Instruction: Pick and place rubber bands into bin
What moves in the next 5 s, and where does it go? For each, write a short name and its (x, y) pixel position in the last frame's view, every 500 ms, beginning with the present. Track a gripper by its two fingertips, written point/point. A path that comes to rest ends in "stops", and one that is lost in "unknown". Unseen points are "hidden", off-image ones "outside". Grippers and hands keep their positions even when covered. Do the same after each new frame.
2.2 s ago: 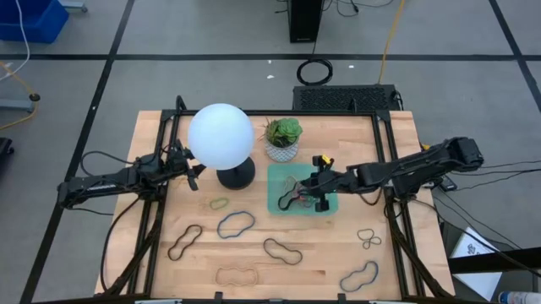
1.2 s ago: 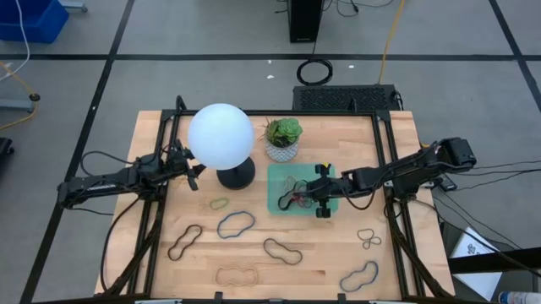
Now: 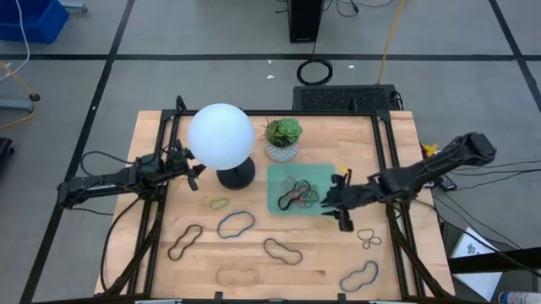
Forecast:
robot's right gripper: (322, 214)/(321, 204) (352, 235)/(354, 226) (362, 231)/(364, 222) (364, 230)/(364, 221) (365, 231)/(365, 222) (363, 233)/(363, 224) (363, 232)/(363, 223) (364, 231)/(364, 222) (365, 230)/(365, 221) (367, 233)/(367, 223) (370, 228)/(370, 221)

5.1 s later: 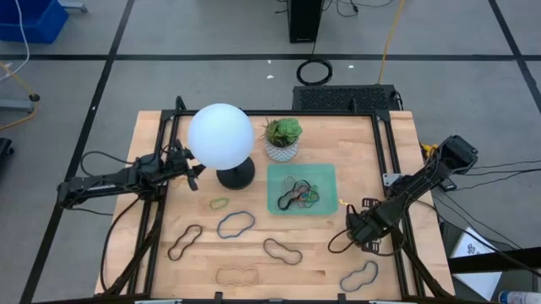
thin grey rubber band: hidden hidden hidden hidden (326, 212) (314, 190) (301, 189) (298, 196) stops
robot's right gripper: (371, 226)/(371, 220) (369, 224)/(369, 220) (368, 222)/(368, 222) (351, 222)/(351, 222) (327, 211)/(327, 211) (317, 181)/(317, 181) (302, 178)/(302, 178) (299, 194)/(299, 194) (300, 197)/(300, 197) (300, 199)/(300, 195) (301, 199)/(301, 189)

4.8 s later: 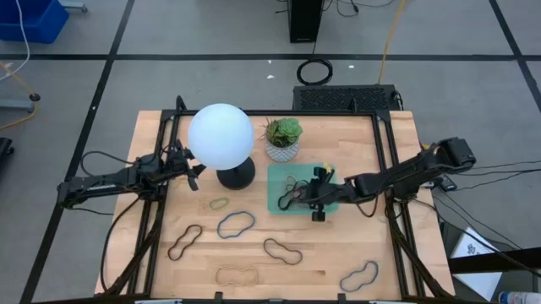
robot's right gripper: (299, 198)/(300, 189) (312, 219)/(310, 208) (323, 243)/(318, 232) (339, 263)/(332, 254) (354, 274)/(348, 264) (357, 274)/(351, 264) (356, 275)/(352, 265) (354, 281)/(349, 271) (353, 283)/(349, 273) (355, 277)/(350, 267) (354, 272)/(352, 269)

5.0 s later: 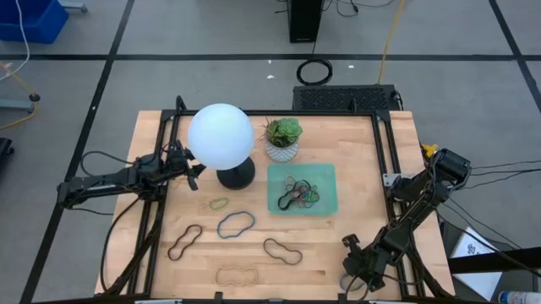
blue rubber band: (358, 275) (353, 271) (320, 233) (296, 199) (291, 196) stops
robot's right gripper: (354, 272)/(352, 269) (354, 275)/(354, 275) (326, 245)/(326, 245) (298, 191)/(298, 191) (294, 188)/(294, 188) (299, 190)/(299, 190) (298, 191)/(299, 189) (290, 201)/(291, 190) (290, 230)/(287, 218) (290, 239)/(288, 227) (284, 257)/(283, 247)

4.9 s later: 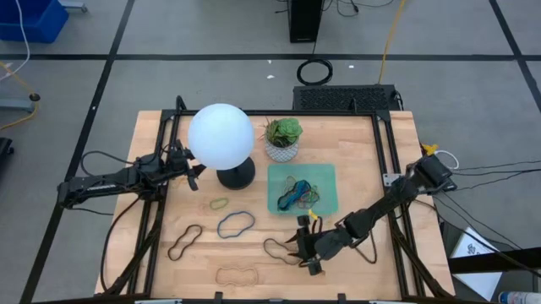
black rubber band: (282, 252) (282, 252) (282, 252) (282, 251) (281, 251) (280, 238) (284, 208) (290, 196) (294, 195) stops
robot's right gripper: (288, 253)/(286, 242) (283, 256)/(282, 248) (284, 249)/(284, 242) (286, 251)/(286, 244) (285, 247)/(285, 247) (282, 235)/(282, 235) (282, 192)/(282, 192) (300, 183)/(300, 183) (306, 188)/(307, 187) (302, 189)/(305, 183) (304, 186)/(307, 178)

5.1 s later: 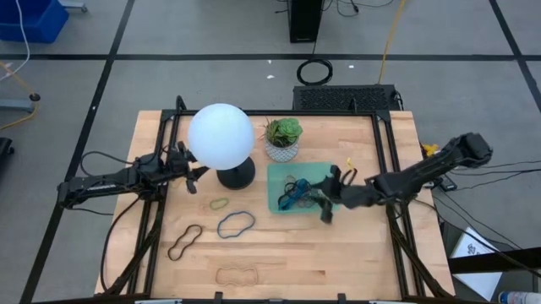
white globe lamp: (223, 145) (223, 145) (223, 145) (227, 143) (238, 138) stops
robot's left gripper: (210, 156)/(213, 165) (209, 156)/(212, 166) (203, 150)/(208, 157) (194, 160)/(200, 166) (190, 166)/(197, 172) (186, 172)/(193, 179) (182, 175)/(189, 181) (182, 177)/(190, 183) (184, 180)/(191, 185) stops
robot's right gripper: (305, 194)/(308, 186) (310, 205)/(312, 196) (310, 202)/(312, 194) stops

